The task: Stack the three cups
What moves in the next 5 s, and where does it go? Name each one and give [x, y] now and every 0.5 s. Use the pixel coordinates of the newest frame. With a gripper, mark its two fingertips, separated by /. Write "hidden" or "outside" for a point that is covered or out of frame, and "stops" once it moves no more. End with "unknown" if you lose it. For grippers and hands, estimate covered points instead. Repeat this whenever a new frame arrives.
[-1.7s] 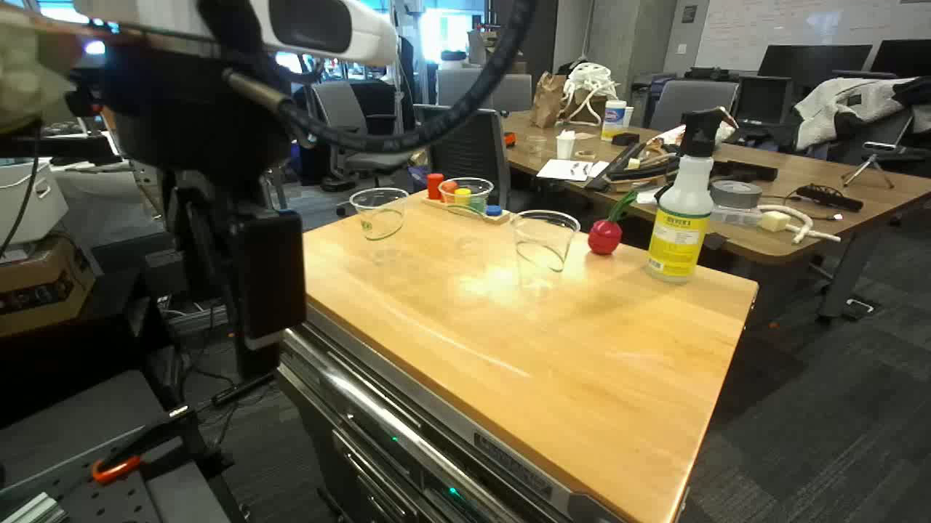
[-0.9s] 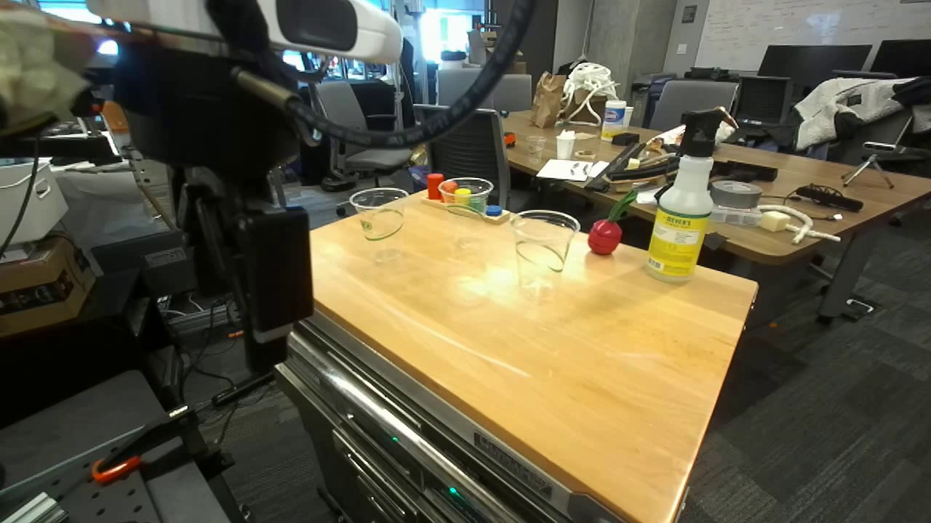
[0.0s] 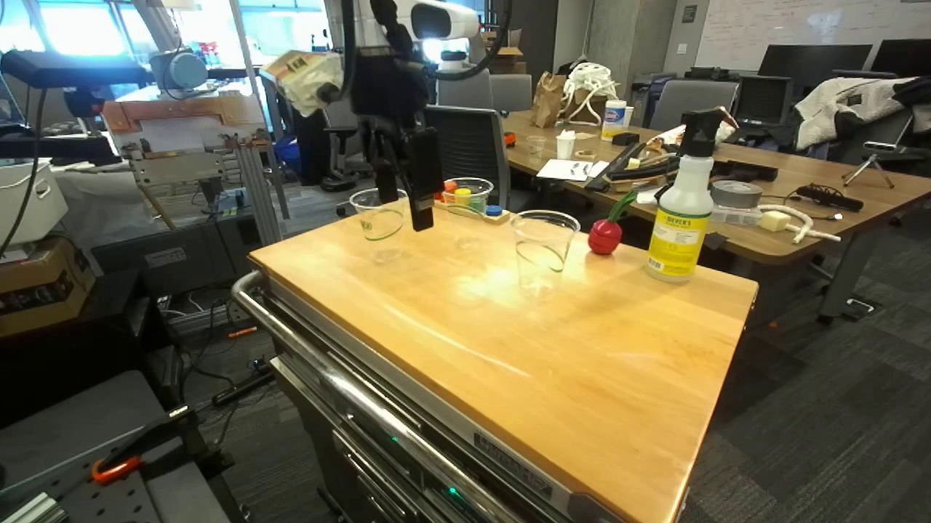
clear plastic cup: [381, 225] [381, 225] [381, 225] [381, 226] [382, 227] [383, 227] [387, 207] [403, 164] [436, 147] [465, 149] [475, 147]
gripper: [424, 228]/[391, 204] [431, 203]/[406, 183] [420, 216]/[400, 196] [409, 218]/[390, 199] [403, 245]/[389, 230] [395, 244]/[393, 241] [398, 225]/[397, 224] [415, 160]/[414, 159] [449, 155]/[448, 154] [481, 155]/[480, 154] [488, 159]/[487, 158]

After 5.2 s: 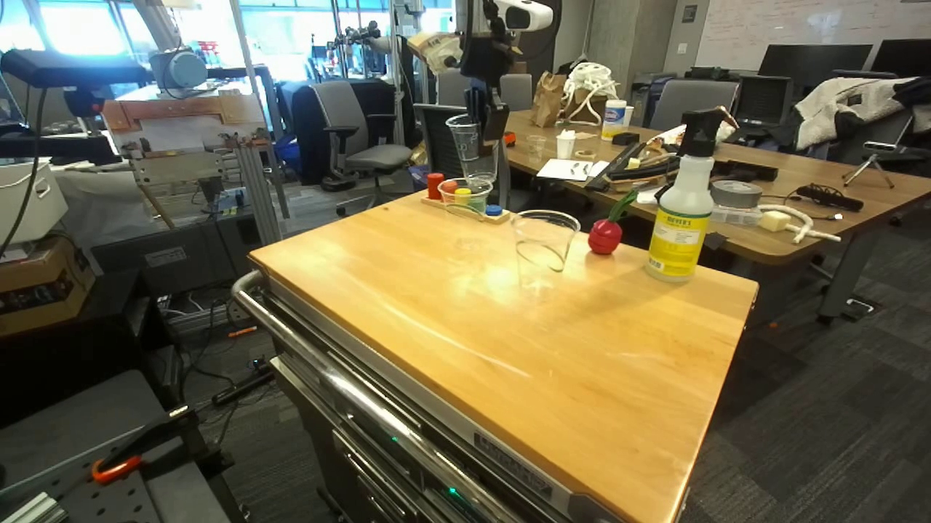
clear plastic cup: [474, 148] [469, 135] [458, 142] [456, 160] [461, 195] [464, 211] stops
gripper: [486, 159]/[485, 158] [483, 143]/[481, 142] [473, 148]/[471, 147] [468, 174]/[466, 173] [474, 178]/[467, 172] [483, 174]/[462, 159] [553, 156]/[523, 145] [604, 191]/[566, 173] [566, 241]/[531, 212] [558, 253]/[527, 222] [559, 259]/[529, 229]

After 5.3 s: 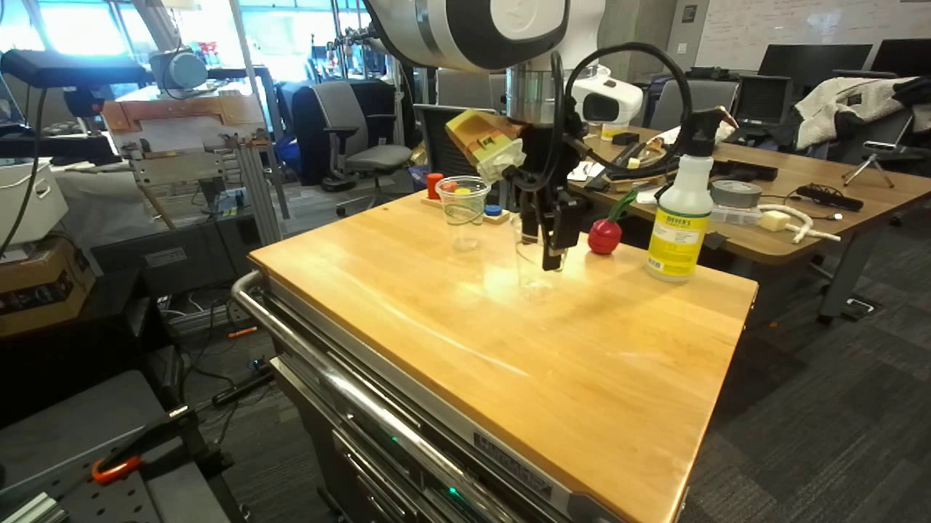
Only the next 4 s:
clear plastic cup: [541, 254] [534, 254] [521, 234] [492, 175] [462, 133] [449, 145] [450, 162] [459, 192] [465, 209]
gripper: [552, 269]/[530, 245] [542, 264]/[538, 259] [540, 251]/[539, 249] [503, 162]/[502, 161] [468, 126]/[467, 124] [458, 141]/[457, 140] [457, 161]/[456, 160] [459, 171]/[455, 165] [465, 166]/[451, 148]

